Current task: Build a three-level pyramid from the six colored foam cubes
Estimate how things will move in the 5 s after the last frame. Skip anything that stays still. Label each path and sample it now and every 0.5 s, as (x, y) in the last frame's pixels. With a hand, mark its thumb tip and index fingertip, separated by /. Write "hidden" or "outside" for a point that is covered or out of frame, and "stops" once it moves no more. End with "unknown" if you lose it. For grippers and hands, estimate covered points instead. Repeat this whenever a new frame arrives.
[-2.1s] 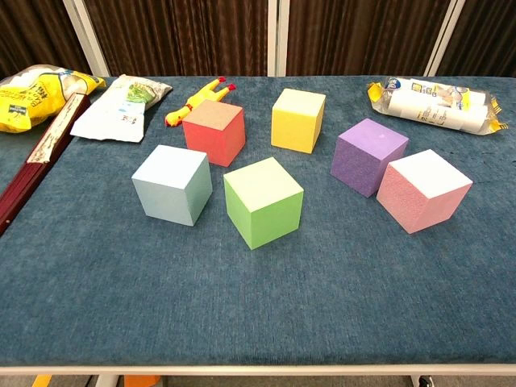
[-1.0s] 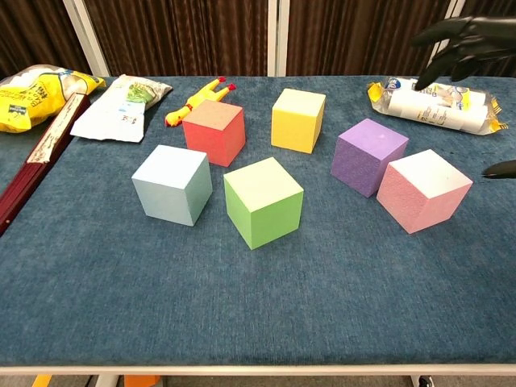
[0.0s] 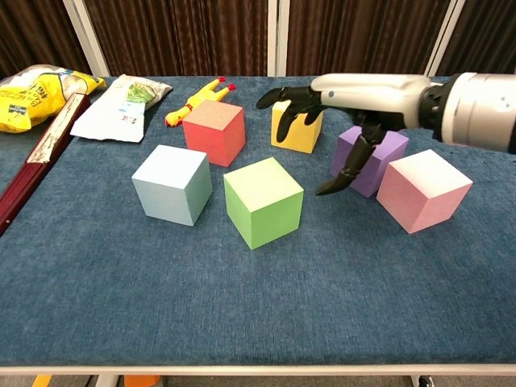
green foam cube: (263, 202) (260, 202) (261, 194) (274, 177) (266, 171) stops
right robot hand: (317, 192)/(258, 106) (277, 209)/(227, 127) (271, 203)/(245, 148) (279, 184)/(265, 133) (268, 177)/(259, 128) (263, 182)/(253, 120) (270, 179)/(257, 103) (297, 155)/(280, 75) (377, 112)/(348, 31) (434, 108)/(396, 27) (470, 110)/(433, 28)

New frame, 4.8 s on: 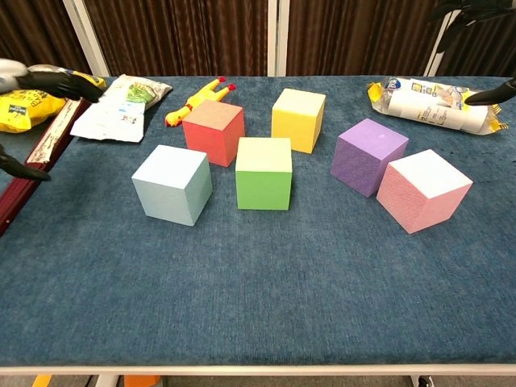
light blue foam cube: (173, 184) (173, 184) (175, 179) (182, 167) (192, 164) (201, 168) (206, 171) stops
left robot hand: (49, 177)/(102, 96) (116, 209)/(167, 140) (151, 198)/(181, 143) (170, 182)/(187, 134) (182, 181)/(196, 133) (192, 186)/(206, 136) (198, 189)/(210, 138) (201, 188)/(213, 138) (203, 192)/(217, 138) (203, 197)/(222, 138) (203, 196)/(226, 135)
right robot hand: (466, 101)/(431, 18) (475, 120)/(437, 40) (482, 120)/(445, 40) (488, 110)/(453, 30) (496, 105)/(466, 21) (506, 107)/(475, 22) (511, 110)/(480, 25) (513, 111)/(483, 25) outside outside outside

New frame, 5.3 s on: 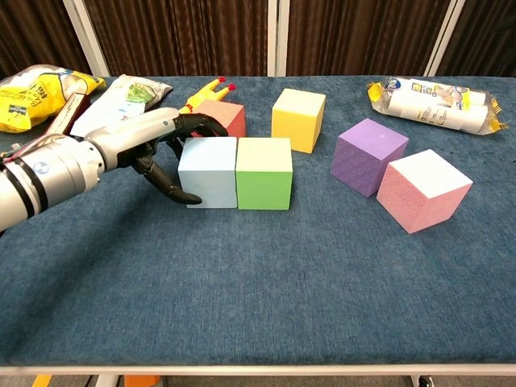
pink foam cube: (422, 189) (422, 189) (422, 189) (422, 189) (425, 185) (418, 157) (376, 149) (373, 147) (413, 110) (405, 110) (359, 136)
purple foam cube: (368, 156) (368, 156) (368, 156) (368, 156) (368, 156) (368, 156) (368, 156) (372, 152) (391, 141) (402, 137) (401, 137)
left robot hand: (201, 201)/(227, 135) (149, 189)/(182, 105) (0, 133)/(19, 42) (0, 125)/(11, 31) outside outside outside outside outside outside outside
right robot hand: outside outside (493, 185)/(441, 98) (453, 201)/(408, 119) (443, 198)/(410, 139) (437, 167)/(407, 116) (396, 157)/(365, 106) (394, 155)/(366, 106) (444, 119)/(420, 67) (436, 116)/(410, 70) (383, 140)/(359, 100)

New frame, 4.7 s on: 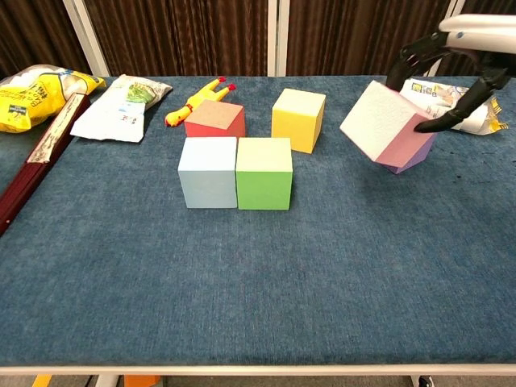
pink foam cube: (387, 124) (340, 144) (327, 156) (335, 164) (336, 168) (337, 170) (332, 164) (335, 167) (333, 172) (321, 171) (316, 171)
right robot hand: (415, 128)/(388, 87) (362, 148)/(339, 109) (344, 162)/(319, 118) (343, 166)/(306, 91) (358, 176)/(321, 98) (358, 179)/(326, 102) (338, 171)/(315, 102) (347, 174)/(309, 107) (348, 179)/(299, 117) (336, 178)/(284, 116) (331, 178)/(279, 117)

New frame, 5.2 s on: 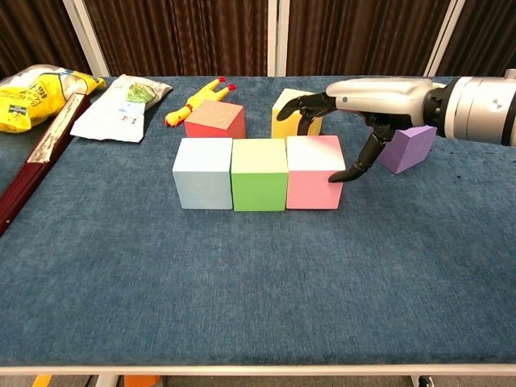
purple foam cube: (401, 137) (401, 137) (401, 137) (401, 137) (401, 137) (401, 137) (401, 137) (402, 137) (402, 118) (385, 87) (346, 89)
right robot hand: (330, 179)/(278, 119) (325, 181)/(272, 118) (324, 180)/(271, 115) (327, 182)/(272, 114) (359, 164)/(308, 93) (425, 116)/(389, 38) (428, 140)/(384, 78) (425, 148)/(381, 99) (420, 124)/(386, 86) (404, 91)/(377, 48) (365, 90)/(342, 46)

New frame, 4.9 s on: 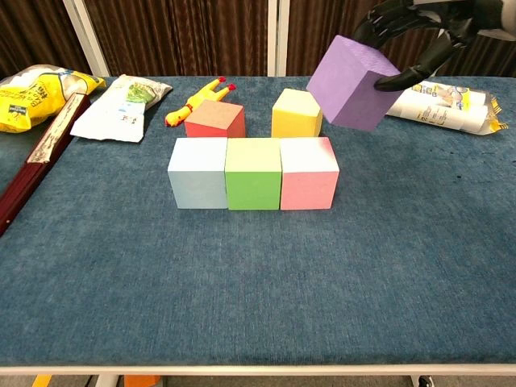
purple foam cube: (356, 85) (307, 108) (295, 116) (292, 121) (287, 127) (278, 134) (278, 134) (277, 132) (280, 120) (281, 124) (285, 128)
right robot hand: (376, 85)/(352, 41) (321, 106)/(298, 68) (307, 114)/(285, 75) (303, 120)/(281, 80) (303, 126)/(275, 76) (306, 136)/(264, 59) (318, 146)/(272, 93) (305, 145)/(276, 90) (306, 135)/(283, 80) (305, 140)/(285, 85) (309, 143)/(290, 88)

